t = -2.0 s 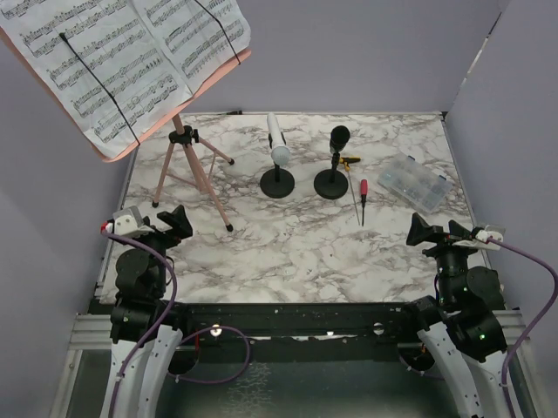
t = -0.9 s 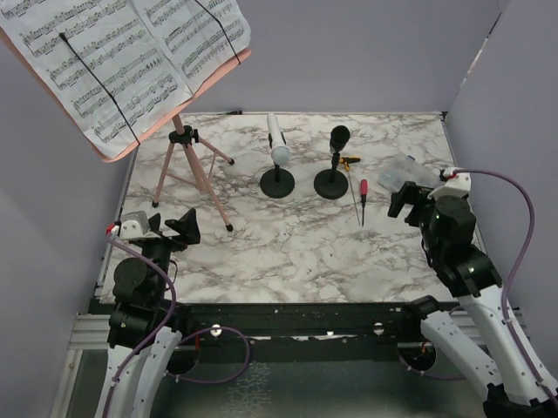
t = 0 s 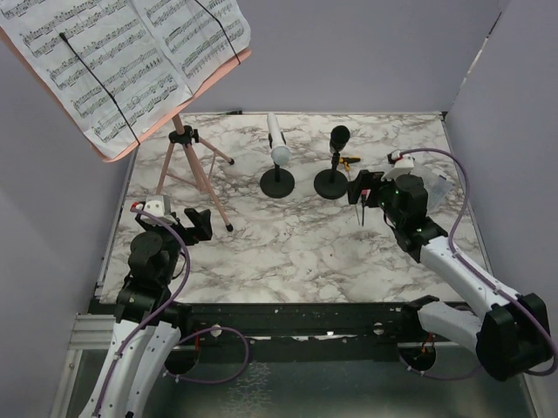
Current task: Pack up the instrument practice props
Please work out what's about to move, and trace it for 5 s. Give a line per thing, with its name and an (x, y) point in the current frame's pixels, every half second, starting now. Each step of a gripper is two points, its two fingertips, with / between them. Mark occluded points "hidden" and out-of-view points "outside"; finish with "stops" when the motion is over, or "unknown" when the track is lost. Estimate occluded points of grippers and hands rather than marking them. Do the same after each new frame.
black microphone with orange end: (338, 139) (338, 139) (338, 139) (337, 150) (335, 166) (324, 187) (307, 204) (306, 214) stops
black round-base microphone stand: (331, 177) (331, 177) (331, 177) (329, 187) (325, 205) (315, 225) (304, 240) stops
robot's left gripper: (177, 212)/(209, 210) (181, 213)/(212, 211) (181, 213)/(212, 211) (182, 213)/(213, 212) (208, 215)/(235, 222) (235, 219)/(257, 235) (256, 221)/(275, 243) (260, 213)/(278, 237) (273, 205)/(288, 232) (278, 203)/(292, 230) (283, 199)/(296, 227)
robot's right gripper: (348, 182)/(376, 181) (333, 164)/(358, 161) (329, 155)/(351, 154) (334, 152)/(339, 152) (328, 176)/(333, 174) (316, 204)/(319, 201) (302, 219)/(305, 215) (301, 233)/(306, 223) (311, 235)/(322, 216) (323, 215)/(344, 197) (320, 205)/(342, 188)

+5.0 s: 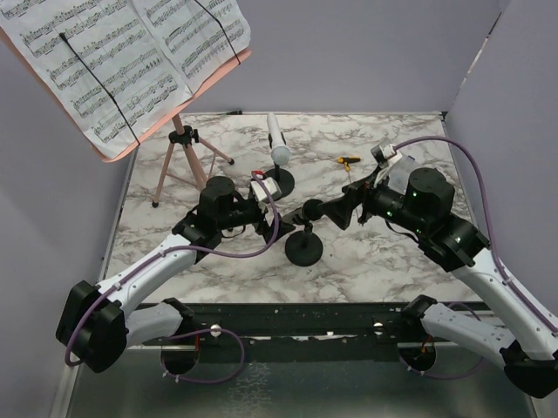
black microphone with orange end: (306, 212) (306, 212) (306, 212) (305, 212) (305, 211) (305, 209) (304, 208) (300, 207) (297, 208) (294, 209) (283, 205)
black round-base microphone stand: (304, 241) (304, 241) (304, 241) (302, 239) (302, 237) (302, 236) (301, 235) (299, 234) (297, 236) (292, 235) (276, 229)
robot's left gripper: (283, 199)/(296, 227) (286, 201)/(299, 229) (288, 201)/(300, 229) (288, 194)/(301, 224) (292, 221)/(315, 244) (290, 223)/(319, 234) (298, 213)/(315, 218) (298, 210)/(303, 212) (292, 211)/(297, 213) (293, 213)/(298, 215) (273, 206)/(278, 208)
robot's right gripper: (319, 205)/(342, 189) (300, 215)/(325, 199) (303, 211)/(317, 203) (301, 214)/(312, 203) (302, 205)/(314, 196) (307, 204)/(320, 196) (308, 205)/(321, 198) (310, 212)/(322, 205) (310, 224)/(321, 216) (313, 230)/(324, 223) (307, 204)/(334, 195)

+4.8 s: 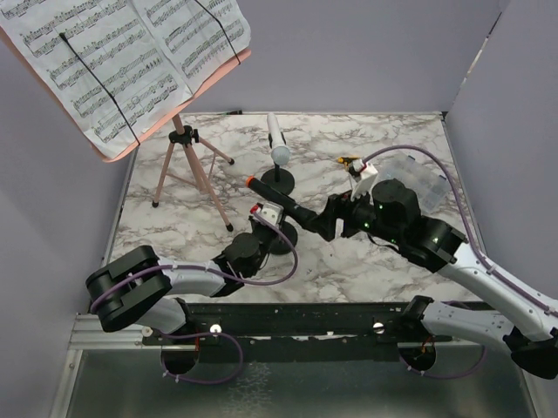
black microphone with orange end: (285, 205) (279, 206) (281, 207) (282, 208) (286, 208) (292, 209) (300, 211) (309, 216) (323, 228) (327, 233) (325, 233)
black round-base microphone stand: (279, 230) (271, 228) (272, 229) (275, 230) (282, 230) (285, 230) (285, 229) (279, 225) (262, 213) (252, 211) (253, 212)
robot's left gripper: (281, 208)/(286, 210) (274, 208)/(279, 210) (277, 211)/(282, 213) (276, 210)/(280, 212) (278, 209)/(283, 211) (284, 209)/(289, 211) (279, 204)/(284, 205) (275, 202)/(280, 203) (246, 191)/(251, 191) (244, 192)/(251, 192) (230, 198)/(256, 203)
robot's right gripper: (310, 221)/(331, 211) (295, 206)/(324, 197) (283, 223)/(304, 211) (287, 229)/(297, 222) (291, 228)/(300, 221) (299, 229)/(307, 221) (309, 230)/(318, 221) (316, 234)/(325, 225) (335, 248)/(343, 238) stops

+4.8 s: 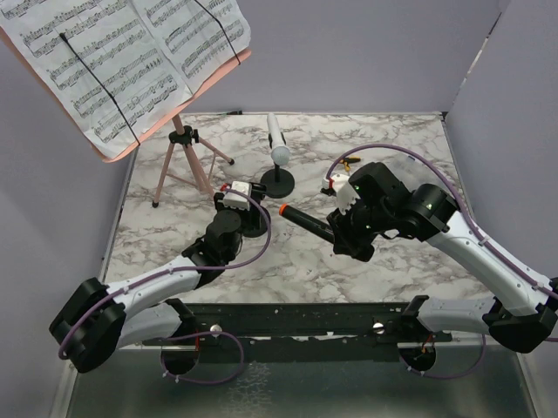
black microphone with orange end: (326, 233) (323, 234) (319, 236) (318, 243) (318, 238) (324, 212) (335, 185) (343, 173) (346, 173) (339, 175) (362, 177)
robot's left gripper: (236, 198)/(257, 201) (233, 193)/(261, 209) (264, 205)/(276, 237) (286, 221)/(289, 249) (298, 241)/(299, 254) (300, 217)/(306, 228) (320, 208)/(329, 215) (331, 203)/(340, 208) (335, 205)/(344, 210) (322, 205)/(337, 213) (272, 205)/(302, 216)
robot's right gripper: (337, 249)/(345, 239) (336, 247)/(344, 236) (332, 249)/(337, 236) (329, 254)/(331, 241) (331, 255)/(334, 239) (335, 192)/(367, 174) (340, 178)/(365, 178) (335, 178)/(354, 183) (334, 174)/(348, 179) (333, 173)/(342, 174) (363, 167)/(374, 168)

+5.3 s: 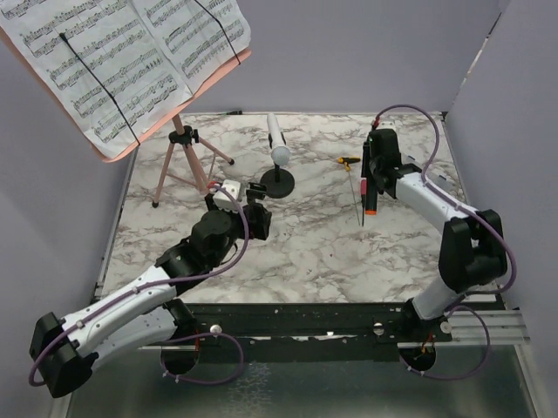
black round-base microphone stand: (253, 212) (253, 212) (253, 212) (253, 212) (253, 212) (253, 212) (253, 212) (252, 212) (252, 212) (276, 221) (325, 217)
robot's left gripper: (239, 206)/(270, 213) (218, 205)/(250, 207) (213, 203)/(245, 204) (213, 203)/(245, 203) (212, 202)/(244, 203) (210, 203)/(242, 203) (203, 205)/(235, 204) (197, 205)/(230, 202) (196, 205)/(229, 202) stops
robot's right gripper: (369, 167)/(379, 167) (373, 168)/(382, 167) (374, 173)/(383, 171) (373, 172)/(390, 170) (367, 160)/(392, 157) (330, 176)/(354, 164) (278, 200)/(297, 180) (253, 200)/(271, 180) (250, 195)/(257, 186) (267, 205)/(274, 196) (330, 183)/(341, 178)

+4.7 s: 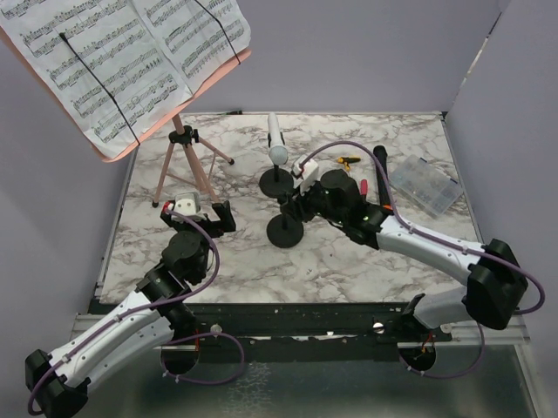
black round-base microphone stand: (285, 224) (352, 212) (419, 199) (452, 209) (465, 212) (467, 226) stops
robot's left gripper: (193, 205)/(226, 201) (191, 204)/(224, 200) (191, 204)/(224, 199) (194, 204)/(226, 200) (196, 204)/(228, 200) (197, 205)/(230, 201) (199, 204)/(232, 201) (203, 203)/(236, 202) (212, 204)/(245, 207) (211, 206)/(243, 211) (207, 204)/(240, 207)
robot's right gripper: (284, 204)/(293, 195) (361, 173)/(374, 171) (438, 169)/(451, 175) (480, 195)/(490, 205) (496, 200)/(505, 211) (488, 208)/(498, 219) (474, 194)/(499, 218) (461, 154)/(496, 170) (378, 145)/(408, 147) (306, 143)/(337, 135) (266, 146)/(298, 137)

